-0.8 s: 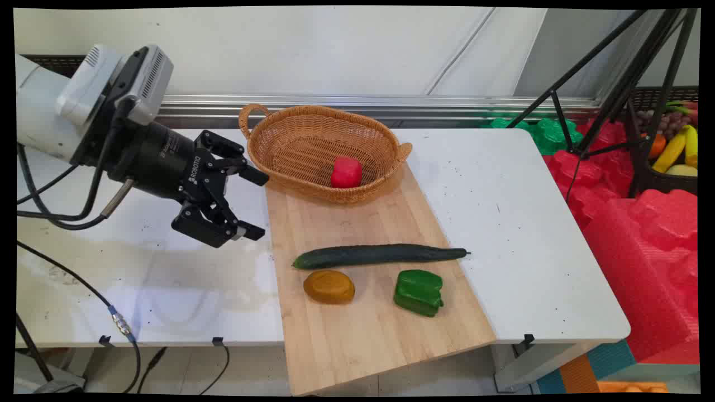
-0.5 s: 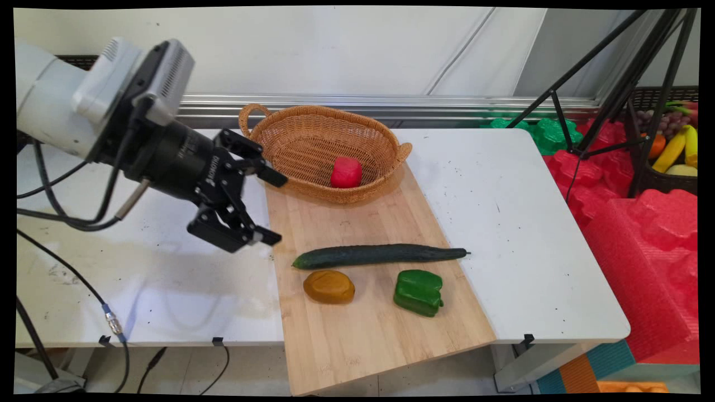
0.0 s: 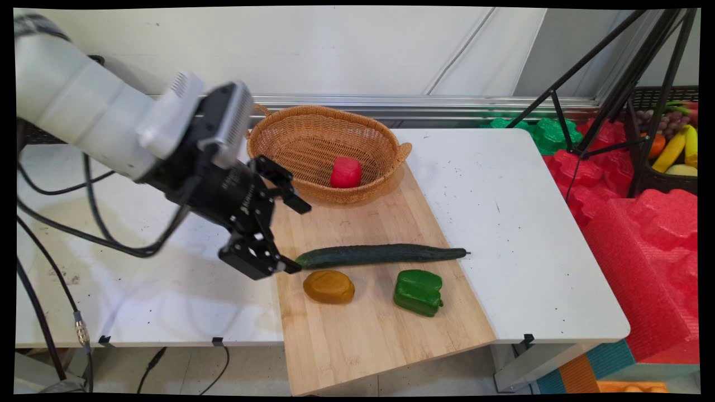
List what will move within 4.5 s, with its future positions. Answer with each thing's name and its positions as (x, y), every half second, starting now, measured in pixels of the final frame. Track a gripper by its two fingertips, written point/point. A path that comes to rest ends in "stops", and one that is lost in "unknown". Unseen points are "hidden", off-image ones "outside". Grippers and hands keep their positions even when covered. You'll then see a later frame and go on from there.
brown potato: (330, 287) (330, 287) (330, 287) (330, 287) (331, 286) (340, 268) (356, 197) (347, 114) (323, 84) (306, 106)
black two-finger gripper: (309, 209)/(301, 268) (320, 232)/(310, 286) (329, 249)/(318, 300) (336, 260)/(328, 306) (339, 274)/(336, 303) (348, 259)/(347, 285) (363, 190)/(367, 213) (355, 104)/(361, 122) (332, 76)/(337, 89) (314, 98)/(318, 109)

